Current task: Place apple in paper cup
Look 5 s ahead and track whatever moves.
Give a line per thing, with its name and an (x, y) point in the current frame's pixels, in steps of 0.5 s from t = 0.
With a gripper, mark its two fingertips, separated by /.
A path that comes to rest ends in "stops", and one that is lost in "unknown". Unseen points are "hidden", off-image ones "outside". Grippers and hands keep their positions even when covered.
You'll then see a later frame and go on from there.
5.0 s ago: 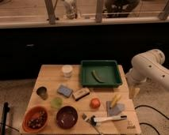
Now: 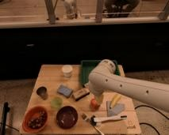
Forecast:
robot's right gripper: (97, 103)/(84, 86) (94, 101)/(81, 85) (93, 101)/(80, 85) (92, 100)/(79, 85) (94, 104)/(81, 88) (95, 107)/(82, 92) (96, 109)/(83, 95) (98, 110)/(85, 96) (97, 109)/(88, 99) (94, 104)/(92, 103) (93, 102)/(92, 101)

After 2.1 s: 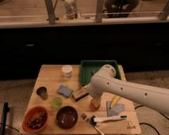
red apple: (95, 104) (95, 104) (95, 104) (95, 103) (94, 104) (95, 103) (95, 102) (94, 99) (92, 96) (90, 93) (88, 89)
robot's right gripper: (94, 104)/(81, 89) (95, 107)/(82, 92) (96, 110)/(83, 96) (98, 110)/(86, 96) (97, 108)/(89, 100) (94, 104)/(93, 103) (93, 101)/(92, 101) (94, 99)/(93, 98) (91, 94)/(90, 93) (88, 90)/(87, 89) (84, 85)/(83, 84)

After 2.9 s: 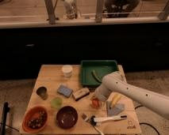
red apple: (96, 103) (94, 100) (92, 96) (90, 93) (88, 90) (86, 87) (84, 84) (82, 81) (80, 77) (79, 74) (77, 71)
robot's right gripper: (93, 102)/(92, 101) (94, 99)/(93, 98) (92, 96)/(91, 95) (89, 91)/(88, 90) (84, 86)/(83, 85) (82, 81)/(81, 81) (80, 77)/(80, 76) (78, 75)/(77, 74) (76, 73)/(75, 72) (74, 72)/(73, 71) (72, 71)/(71, 70)

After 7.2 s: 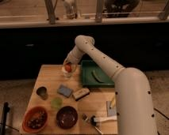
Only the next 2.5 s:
red apple: (69, 67) (68, 67) (67, 66) (67, 65) (67, 64) (66, 63)
robot's right gripper: (65, 68)/(64, 67) (64, 67)/(64, 67) (64, 66)/(63, 65) (63, 66)/(63, 65) (66, 68)/(59, 63) (69, 69)/(56, 59)

